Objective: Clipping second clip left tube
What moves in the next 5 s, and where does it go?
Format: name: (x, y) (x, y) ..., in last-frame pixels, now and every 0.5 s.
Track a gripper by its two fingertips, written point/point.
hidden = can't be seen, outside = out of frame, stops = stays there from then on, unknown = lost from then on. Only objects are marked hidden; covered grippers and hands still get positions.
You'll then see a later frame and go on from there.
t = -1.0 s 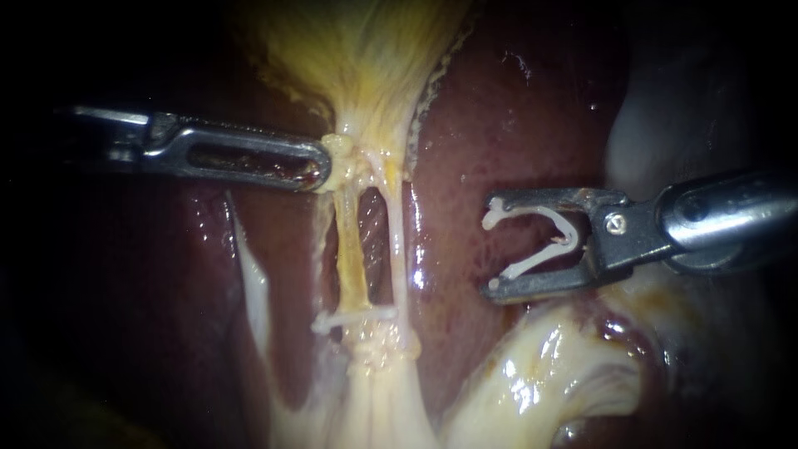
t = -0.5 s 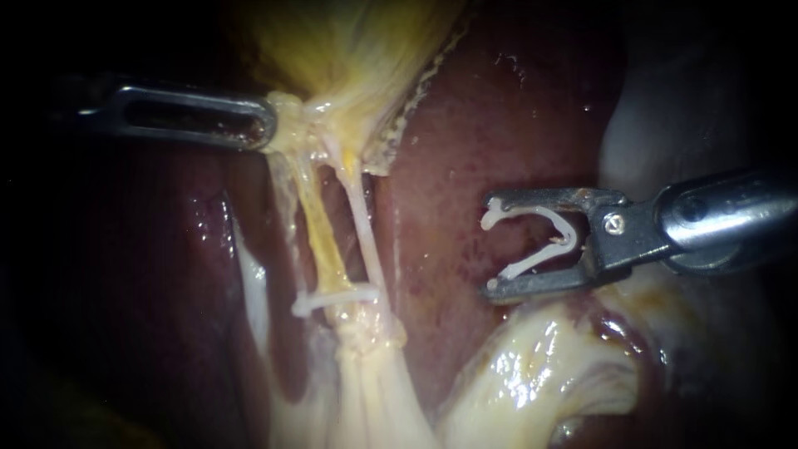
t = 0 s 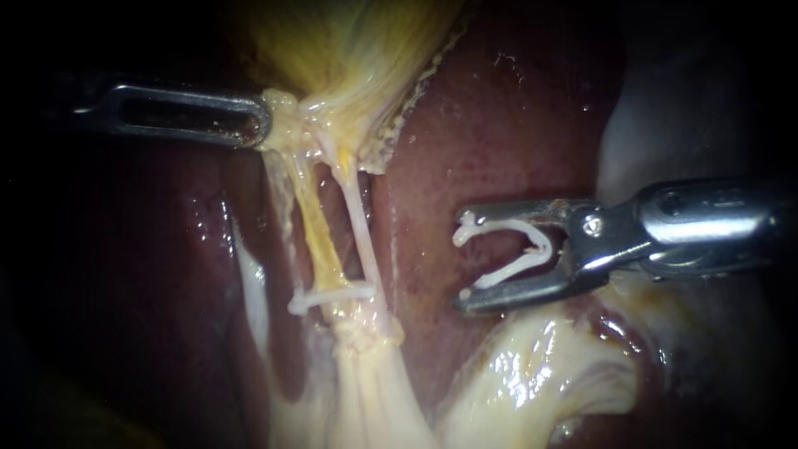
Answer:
white surgical clip: (505, 249) (446, 274) (418, 273) (405, 273) (396, 272) (387, 270) (371, 268) (345, 286) (329, 297) (325, 297) (319, 297)
yellow tube: (315, 229) (318, 232) (319, 232) (320, 232) (320, 233) (320, 233) (319, 234) (322, 237) (315, 241) stops
left gripper: (271, 123)/(268, 117) (273, 126)/(271, 120) (275, 128)/(273, 122) (276, 129)/(274, 123) (277, 129)/(275, 123) (278, 130)/(276, 124) stops
right gripper: (458, 216)/(456, 304) (401, 247)/(401, 326) (376, 247)/(372, 321) (364, 247)/(359, 319) (356, 246)/(350, 318) (347, 244)/(341, 315) (335, 243)/(328, 311) (308, 263)/(301, 329) (293, 278)/(288, 342) (287, 282)/(281, 343) (274, 291)/(269, 332)

